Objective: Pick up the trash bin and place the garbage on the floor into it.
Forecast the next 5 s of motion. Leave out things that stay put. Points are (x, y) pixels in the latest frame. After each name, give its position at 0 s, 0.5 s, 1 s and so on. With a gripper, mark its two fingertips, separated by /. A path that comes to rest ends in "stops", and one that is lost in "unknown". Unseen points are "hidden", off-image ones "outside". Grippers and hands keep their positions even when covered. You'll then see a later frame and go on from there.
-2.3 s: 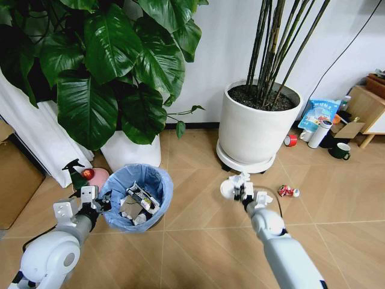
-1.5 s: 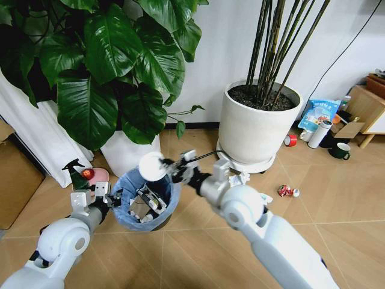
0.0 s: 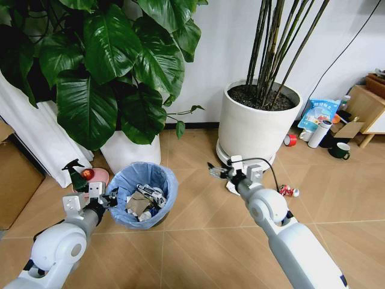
light blue face mask: hidden hidden (229, 199) (229, 199) (229, 199) (229, 199) (230, 199) (233, 197) (216, 169) (179, 151) (147, 175)
crumpled white paper: (238, 183) (222, 183) (209, 183) (209, 183) (209, 183) (209, 183) (209, 183) (209, 183) (209, 183) (209, 183) hidden
crushed red soda can: (288, 191) hidden hidden (260, 191) (260, 191) (260, 191) (260, 191) (260, 191) hidden hidden (260, 191)
robot's right gripper: (229, 160)/(210, 163) (238, 164)/(218, 166) (245, 176)/(227, 177) (249, 193)/(232, 193) (243, 193)/(228, 194) (239, 194)/(226, 195) (236, 197)/(231, 198) (236, 196)/(236, 196) (233, 171)/(233, 171) (187, 140)/(187, 140) (144, 164)/(141, 166)

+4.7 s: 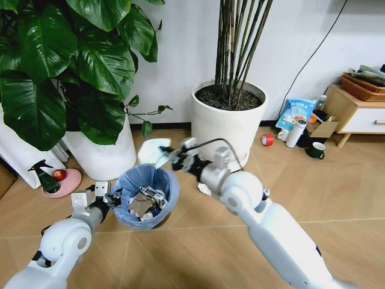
trash bin with blue liner: (146, 197) (143, 195) (140, 192) stops
round white lid: (158, 196) hidden (153, 191) stops
light blue face mask: (155, 152) (142, 190) (137, 194) stops
crumpled white paper: (209, 183) hidden (209, 183) (209, 183) (209, 185) (210, 195) (211, 197) (211, 197) (209, 197) (212, 198) (215, 198)
crushed red soda can: (260, 191) (260, 191) hidden hidden hidden hidden (264, 205) stops
robot's left gripper: (121, 190)/(121, 190) (119, 188)/(119, 188) (116, 186)/(116, 186) (113, 185)/(113, 185) stops
robot's right gripper: (160, 148)/(160, 148) (144, 171)/(137, 176) (163, 147)/(145, 155) (227, 148)/(207, 152) (246, 162)/(226, 166) (244, 168)/(224, 172) (228, 191)/(211, 193) (220, 185)/(205, 187) (217, 189)/(201, 189) (218, 193)/(204, 193) (215, 196)/(211, 196)

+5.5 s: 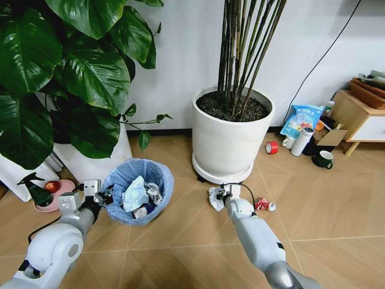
trash bin with blue liner: (138, 192) (139, 193) (142, 188) (145, 184) (144, 183) (144, 184) (143, 188) (144, 190) (145, 191) stops
round white lid: (152, 190) (153, 191) hidden hidden (158, 182) (157, 184) (157, 187) (158, 189) (158, 189) stops
light blue face mask: (135, 194) (136, 195) (139, 191) (142, 187) (141, 185) (141, 186) (141, 189) (142, 191) (143, 192) stops
crumpled white paper: (218, 198) (209, 170) (174, 170) (139, 170) (139, 185) (140, 193) (140, 197) (141, 200) (142, 201) stops
crushed red soda can: (264, 205) (264, 205) (264, 205) (264, 205) hidden hidden (263, 205) (254, 205) (241, 205) stops
robot's left gripper: (113, 186)/(113, 186) (114, 187)/(114, 187) (121, 183)/(121, 183) (123, 177)/(123, 177) (122, 175)/(122, 175) (117, 178)/(117, 178) (120, 182)/(120, 182) (120, 184)/(120, 184) stops
robot's right gripper: (219, 191)/(219, 191) (209, 160)/(209, 160) (177, 124)/(177, 124) (143, 158)/(139, 159) (149, 153)/(133, 160) (222, 142)/(201, 147) (267, 174)/(245, 176) (271, 178)/(249, 180) (268, 194)/(249, 193) (259, 197)/(243, 200) (255, 200)/(240, 205)

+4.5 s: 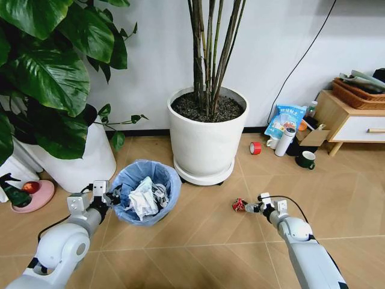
crushed red soda can: (242, 206) (243, 206) (245, 205) (245, 206) (247, 210) (246, 217) (247, 219) (247, 219) (245, 219) stops
robot's right gripper: (258, 197)/(243, 201) (255, 200)/(240, 205) (252, 201)/(243, 204) (252, 203)/(244, 205) (253, 187)/(251, 187) (254, 178)/(254, 178) (259, 202)/(250, 205) (254, 208)/(239, 214) (252, 211)/(239, 221) (250, 214)/(238, 223) (245, 216)/(238, 220)

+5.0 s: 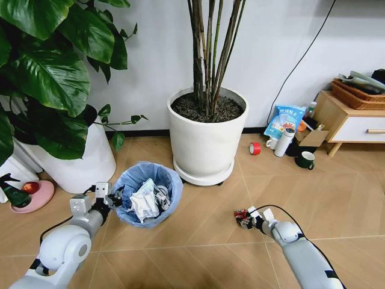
trash bin with blue liner: (148, 194) (148, 194) (148, 195) (153, 192) (161, 189) (161, 189) (156, 191) (151, 193) (149, 194) stops
light blue face mask: (146, 195) (146, 195) (146, 196) (150, 193) (158, 190) (159, 191) (153, 193) (148, 196) (146, 197) stops
crumpled white paper: (144, 205) (144, 205) (144, 206) (148, 202) (156, 198) (157, 198) (152, 200) (147, 203) (145, 204) (145, 206) (146, 207)
crushed red soda can: (243, 218) (247, 213) (253, 183) (231, 161) (193, 160) (173, 168) (168, 175) (163, 182) (161, 185) stops
robot's left gripper: (123, 187)/(123, 187) (123, 187)/(123, 187) (122, 188)/(123, 188) (126, 188)/(126, 188) (141, 179)/(141, 179) (142, 181)/(142, 181) (133, 179)/(133, 179) (126, 186)/(126, 186) (126, 187)/(126, 187) stops
robot's right gripper: (245, 216)/(238, 220) (248, 210)/(242, 213) (253, 178)/(246, 181) (237, 151)/(229, 156) (185, 155)/(176, 160) (180, 163)/(165, 173) (201, 147)/(181, 157) (251, 153)/(228, 159) (267, 170)/(243, 175) stops

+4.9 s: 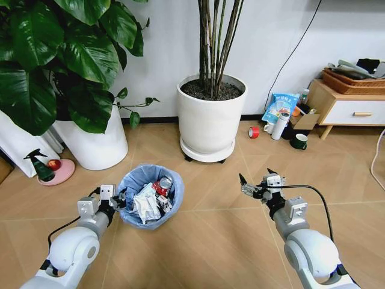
trash bin with blue liner: (150, 196) (150, 199) (149, 199) (144, 202) (137, 206) (134, 208) stops
light blue face mask: (147, 199) (146, 202) (145, 202) (142, 204) (136, 209) stops
crumpled white paper: (146, 207) (145, 210) (145, 210) (140, 209) (134, 211) stops
crushed red soda can: (162, 186) (162, 189) (161, 189) (155, 191) (147, 196) stops
robot's left gripper: (126, 189)/(126, 189) (125, 192)/(125, 192) (125, 194)/(125, 194) (120, 198)/(120, 198) (114, 204)/(114, 204) (111, 205)/(114, 205) (100, 191)/(115, 188) (81, 173)/(108, 171) (62, 176)/(96, 175) (80, 178)/(111, 178) (80, 178)/(111, 178)
robot's right gripper: (266, 170)/(241, 175) (258, 172)/(235, 177) (260, 172)/(236, 177) (266, 170)/(242, 174) (270, 171)/(246, 174) (270, 170)/(247, 174) (271, 168)/(247, 171) (290, 165)/(264, 166) (310, 166)/(278, 165) (316, 168)/(283, 169) (316, 168)/(283, 169)

